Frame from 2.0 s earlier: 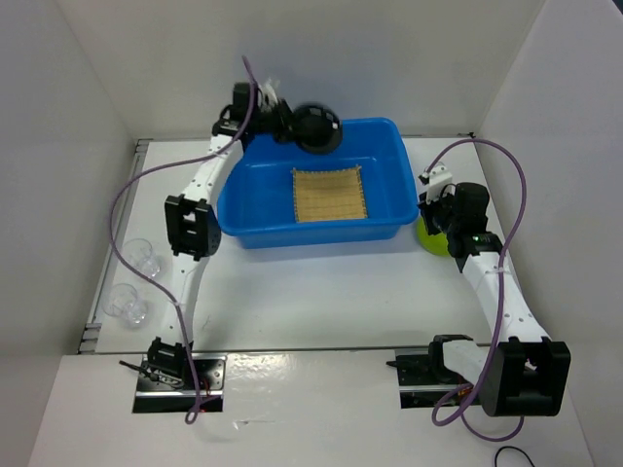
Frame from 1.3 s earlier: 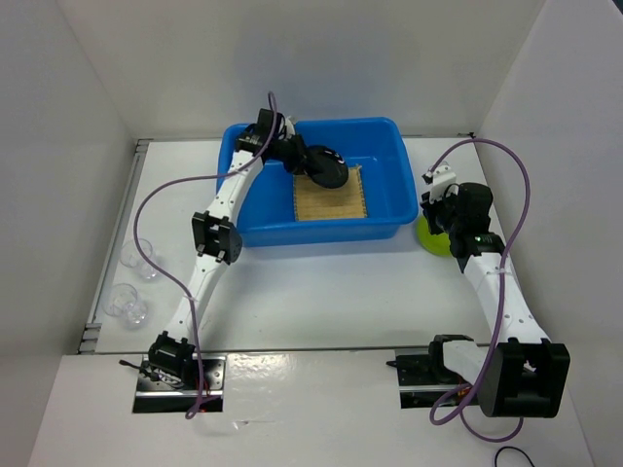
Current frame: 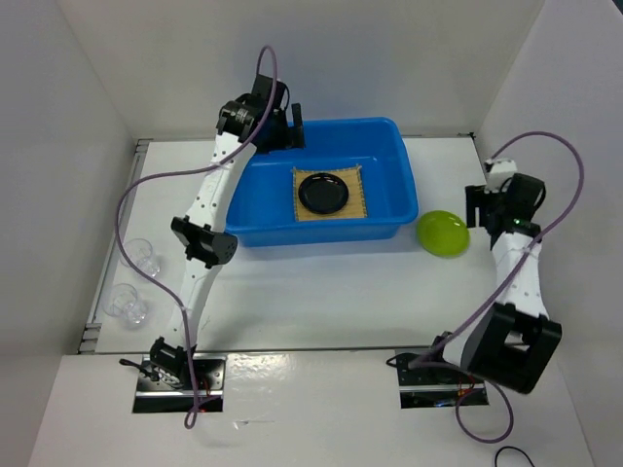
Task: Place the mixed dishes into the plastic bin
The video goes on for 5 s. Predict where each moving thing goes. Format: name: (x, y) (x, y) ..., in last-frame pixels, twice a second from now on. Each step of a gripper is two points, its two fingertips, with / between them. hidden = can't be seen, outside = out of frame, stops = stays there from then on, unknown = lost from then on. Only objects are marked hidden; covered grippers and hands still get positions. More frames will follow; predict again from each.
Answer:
green plate: (442, 233) (442, 233) (442, 234) (446, 234) (468, 222) (447, 181) (395, 137) (351, 160) (334, 177) (324, 193) (324, 193)
robot's left gripper: (271, 151)/(302, 147) (257, 165)/(295, 170) (204, 195)/(242, 198) (202, 215)/(238, 218) (203, 217)/(239, 220) (205, 224)/(240, 226) (208, 223)/(242, 225) (204, 223)/(239, 223) (202, 223)/(236, 221) (200, 224)/(234, 221) (142, 212)/(171, 191)
robot's right gripper: (470, 213)/(500, 210) (461, 245)/(484, 247) (465, 234)/(472, 235) (465, 233)/(465, 233) (496, 215)/(496, 215) (466, 159)/(466, 159) (415, 135)/(415, 135) (362, 148)/(362, 148) (349, 163)/(349, 163) (345, 166)/(364, 156) (404, 226)/(432, 215)

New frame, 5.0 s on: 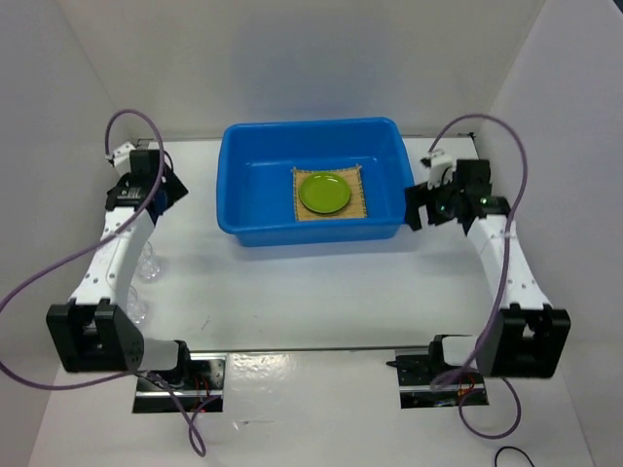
clear plastic cup: (140, 259) (140, 259) (140, 261) (138, 266) (138, 267) (138, 262) (134, 213) (215, 110) (251, 167) (267, 178) (265, 177)
robot's left gripper: (144, 213)/(173, 193) (146, 242)/(172, 225) (151, 244)/(175, 227) (132, 224)/(157, 201) (128, 248)/(152, 225) (139, 256)/(160, 237) (141, 203)/(141, 203) (229, 101)/(229, 101) (264, 163)/(264, 163) (271, 173)/(282, 172) (209, 143)/(244, 136)
robot's right gripper: (406, 219)/(435, 208) (414, 229)/(446, 221) (419, 229)/(451, 221) (418, 229)/(450, 222) (417, 232)/(449, 224) (417, 232)/(449, 225) (420, 232)/(452, 225) (423, 230)/(455, 224) (428, 229)/(461, 223) stops

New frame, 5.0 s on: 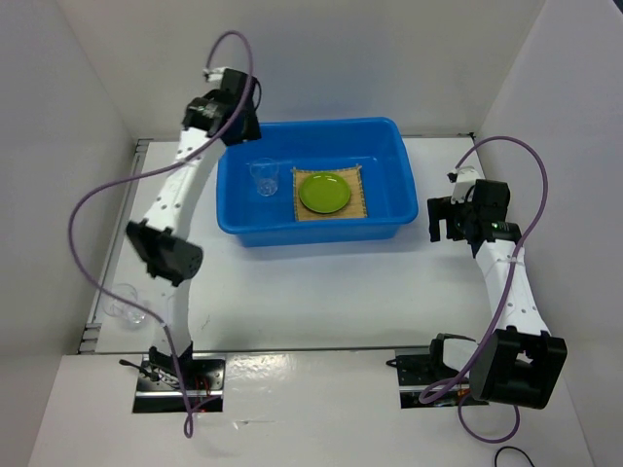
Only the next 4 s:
clear plastic cup: (126, 304) (126, 304) (126, 303) (126, 295) (139, 197) (240, 161) (256, 196) (257, 196) (259, 201)
robot's left gripper: (209, 143)/(243, 136) (116, 253)/(137, 223) (114, 292)/(122, 259) (134, 286)/(136, 281) (148, 181)/(150, 178) (261, 164)/(264, 164) (268, 194)/(271, 194) (266, 195)/(273, 195) (227, 179)/(259, 180)
robot's right gripper: (431, 229)/(463, 224) (427, 231)/(458, 225) (422, 237)/(452, 231) (422, 237)/(452, 231) (423, 239)/(452, 234) (426, 239)/(456, 235) (432, 239)/(463, 236) stops

